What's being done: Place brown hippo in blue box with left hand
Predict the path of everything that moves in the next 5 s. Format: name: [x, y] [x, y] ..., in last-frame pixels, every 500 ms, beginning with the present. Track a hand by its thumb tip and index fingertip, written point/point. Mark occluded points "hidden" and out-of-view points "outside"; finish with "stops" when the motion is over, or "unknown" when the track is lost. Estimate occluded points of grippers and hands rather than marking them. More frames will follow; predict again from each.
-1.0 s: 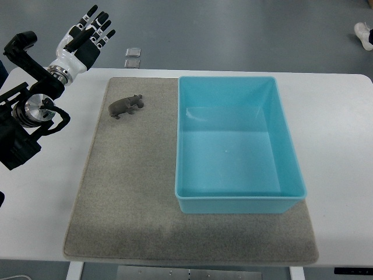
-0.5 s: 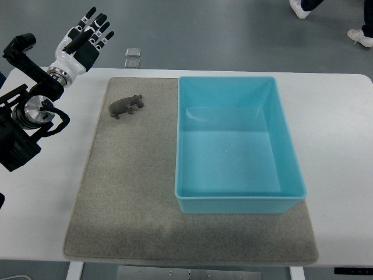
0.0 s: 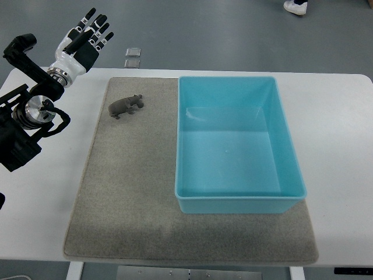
brown toy hippo: [126, 106] [126, 106] [126, 106] [126, 106] [126, 106] [126, 106] [126, 106] [126, 106] [125, 107] [134, 99] [145, 90]
left five-fingered robot hand: [105, 17]/[94, 9] [108, 19]/[94, 7] [124, 36]/[110, 15] [140, 65]/[135, 31] [132, 91]/[138, 54] [135, 106]/[147, 68] [132, 117]/[146, 84] [133, 114]/[146, 90] [131, 116]/[144, 93] [139, 108]/[151, 89] [150, 98]/[161, 80]

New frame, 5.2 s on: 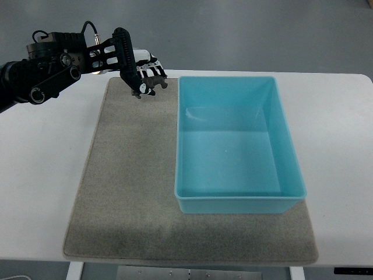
brown toy hippo: [149, 86] [173, 82] [197, 78] [208, 88] [210, 99] [211, 110] stops
left five-fingered robot hand: [154, 94]/[166, 76] [178, 91]/[191, 72] [201, 89]/[216, 69] [206, 92]/[222, 70] [200, 90]/[215, 64] [193, 88]/[208, 58] [174, 75]/[177, 37] [149, 50]/[135, 19] [134, 30]/[115, 16] [130, 25]/[115, 20] [130, 25]/[116, 20]

